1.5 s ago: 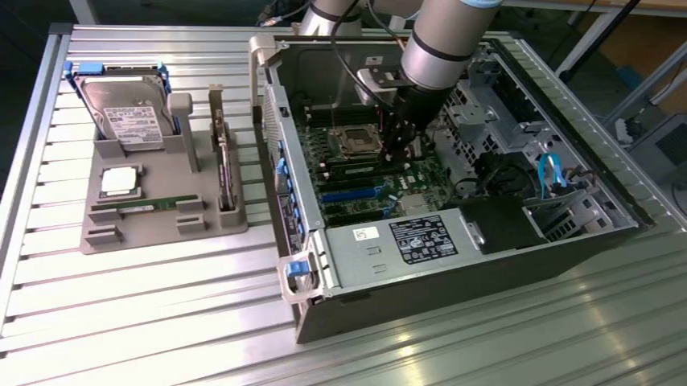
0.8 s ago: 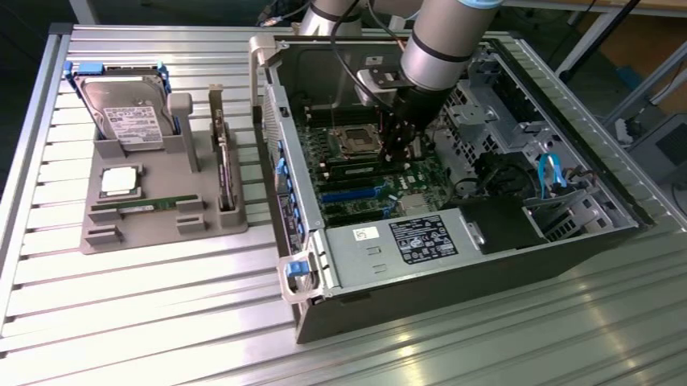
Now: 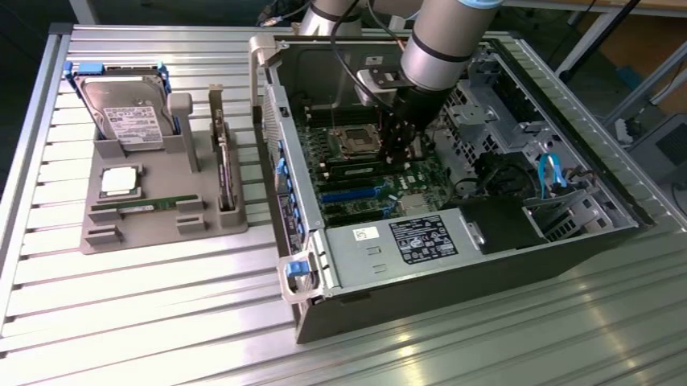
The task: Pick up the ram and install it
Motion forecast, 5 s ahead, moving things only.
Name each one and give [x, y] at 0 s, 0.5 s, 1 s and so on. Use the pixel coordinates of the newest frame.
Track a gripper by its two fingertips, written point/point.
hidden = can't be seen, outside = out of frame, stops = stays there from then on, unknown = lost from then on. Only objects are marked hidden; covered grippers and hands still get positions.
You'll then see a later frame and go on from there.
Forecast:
black robot gripper: [384, 166]/[382, 161] [386, 167]/[381, 157] [388, 168]/[380, 154] [390, 169]/[379, 150] [392, 165]/[380, 146] [395, 159]/[382, 140] [398, 152]/[385, 133] [402, 144]/[388, 125] [407, 137]/[393, 117] [410, 131]/[396, 110] [411, 128]/[397, 106]

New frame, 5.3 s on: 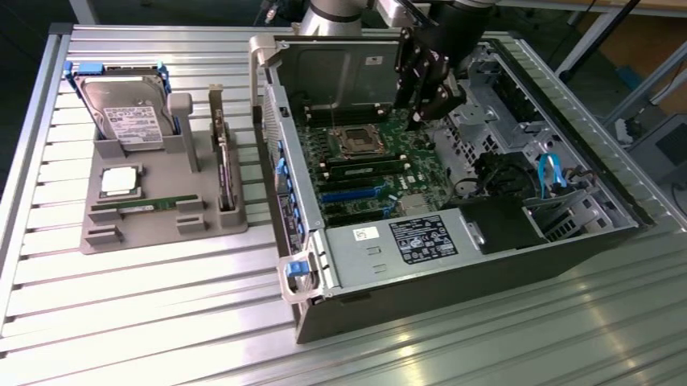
black robot gripper: [411, 128]/[397, 106] [411, 128]/[397, 106] [409, 125]/[399, 109] [406, 120]/[403, 115] [408, 120]/[405, 114] [411, 119]/[408, 114] [415, 119]/[411, 113] [422, 118]/[418, 113] [426, 117]/[423, 112] stops

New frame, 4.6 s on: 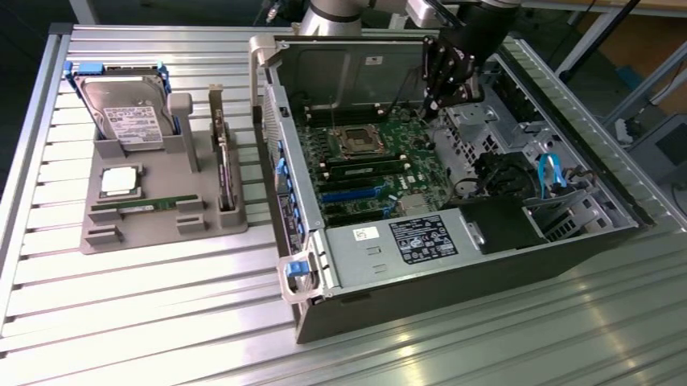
black robot gripper: [428, 118]/[425, 113] [428, 119]/[424, 114] [425, 123]/[422, 118] [421, 130]/[418, 124] [419, 134]/[416, 129] [416, 140]/[413, 135] [413, 146]/[410, 141] [411, 150]/[408, 144] [409, 153]/[406, 148] [407, 156]/[405, 151] [406, 158]/[404, 153]

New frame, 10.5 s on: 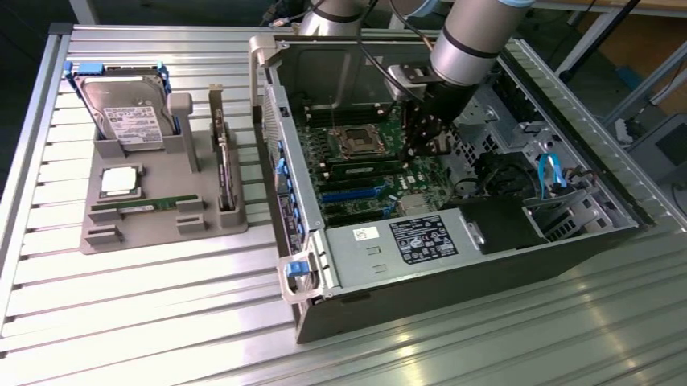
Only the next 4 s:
black robot gripper: [406, 161]/[404, 155] [407, 159]/[405, 154] [408, 158]/[406, 152] [401, 158]/[399, 153] [393, 159]/[391, 154] [385, 160]/[383, 154] [378, 160]/[376, 155] [370, 161]/[368, 155] [365, 161]/[363, 155]

